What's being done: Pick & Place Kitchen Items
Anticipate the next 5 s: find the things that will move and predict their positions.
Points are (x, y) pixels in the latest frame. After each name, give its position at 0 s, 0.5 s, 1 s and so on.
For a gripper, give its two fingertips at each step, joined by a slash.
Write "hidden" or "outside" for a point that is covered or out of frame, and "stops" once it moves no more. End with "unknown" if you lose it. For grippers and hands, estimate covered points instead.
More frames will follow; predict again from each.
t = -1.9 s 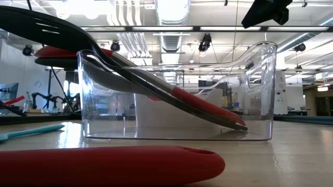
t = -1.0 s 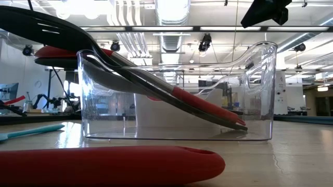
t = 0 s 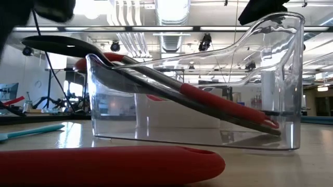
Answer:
clear plastic bin: (197, 97) (197, 97) (197, 97) (197, 97) (219, 97) (250, 99) (255, 99) (260, 100) stops
black slotted spoon: (136, 79) (135, 79) (135, 79) (135, 79) (153, 81) (186, 77) (194, 74) (202, 72) stops
red and steel spoon: (176, 86) (176, 86) (176, 86) (176, 86) (193, 86) (219, 86) (223, 84) (227, 83) stops
robot's left gripper: outside outside outside outside outside outside outside (51, 32)/(1, 29) (27, 83)/outside (13, 106)/outside (12, 131)/outside
robot's right gripper: (239, 22)/(240, 24) (233, 10)/(234, 13) (227, 7)/(228, 10) (249, 65)/(249, 65) (273, 83)/(273, 83) (294, 91)/(294, 91) (276, 71)/(277, 71) (249, 1)/(249, 1) outside stops

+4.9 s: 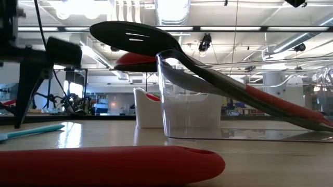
robot's left gripper: (14, 124)/outside (8, 147)/outside outside outside outside outside (3, 147)/outside outside (1, 175)/outside outside outside

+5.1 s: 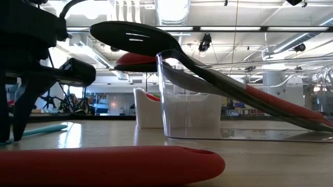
teal silicone utensil: (25, 132) (20, 132) (20, 132) (20, 132) (20, 132) (19, 133) (16, 133) (18, 133) stops
robot's left gripper: outside outside outside outside (8, 159)/outside outside outside outside (32, 108)/outside (31, 116)/outside (8, 139)/outside

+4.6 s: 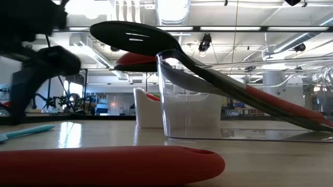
teal silicone utensil: (20, 133) (20, 133) (20, 133) (21, 133) (22, 134) (23, 134) (18, 133) (17, 133) (17, 133) (17, 133) (10, 129)
robot's left gripper: (16, 121)/outside (9, 142)/outside (12, 157)/outside (4, 161)/outside outside (9, 147)/outside outside outside outside outside outside

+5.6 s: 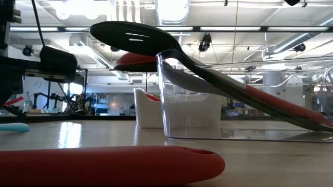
teal silicone utensil: (3, 127) (31, 83) (59, 39) (90, 40) (123, 52) (155, 64) (165, 77) (171, 91) (170, 93) (168, 96) (168, 98)
black slotted spoon: (202, 72) (202, 72) (202, 72) (202, 72) (202, 72) (202, 72) (200, 67) (199, 61) (198, 58) (198, 55) (198, 52)
red and steel spoon: (227, 83) (227, 83) (227, 83) (227, 83) (227, 83) (227, 83) (227, 81) (227, 78) (226, 76) (226, 75) (226, 73)
robot's left gripper: outside (17, 102)/outside (69, 31)/(61, 31) outside (139, 18)/(137, 19) (172, 57)/(170, 59) (187, 81)/(185, 82) (187, 94)/(185, 95) (193, 93)/(183, 97) (176, 57)/(166, 65) outside

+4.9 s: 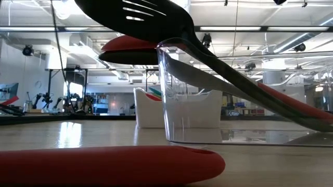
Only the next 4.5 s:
clear plastic bin: (262, 97) (262, 97) (262, 97) (262, 97) (262, 97) (262, 97) (260, 97) (251, 99) (248, 99) (248, 99)
black slotted spoon: (198, 52) (198, 52) (198, 52) (198, 52) (198, 52) (198, 52) (196, 54) (189, 63) (186, 64) (185, 63)
red and steel spoon: (226, 73) (226, 73) (226, 73) (226, 73) (226, 73) (226, 73) (223, 74) (210, 78) (206, 78) (205, 78)
robot's left gripper: outside outside outside outside outside (14, 71)/outside (16, 71)/outside (30, 31)/outside (37, 11)/outside (39, 12)/outside
robot's right gripper: outside outside outside outside outside outside (164, 49)/(171, 73) (157, 105)/(166, 110) outside/(181, 10) outside/(325, 43)

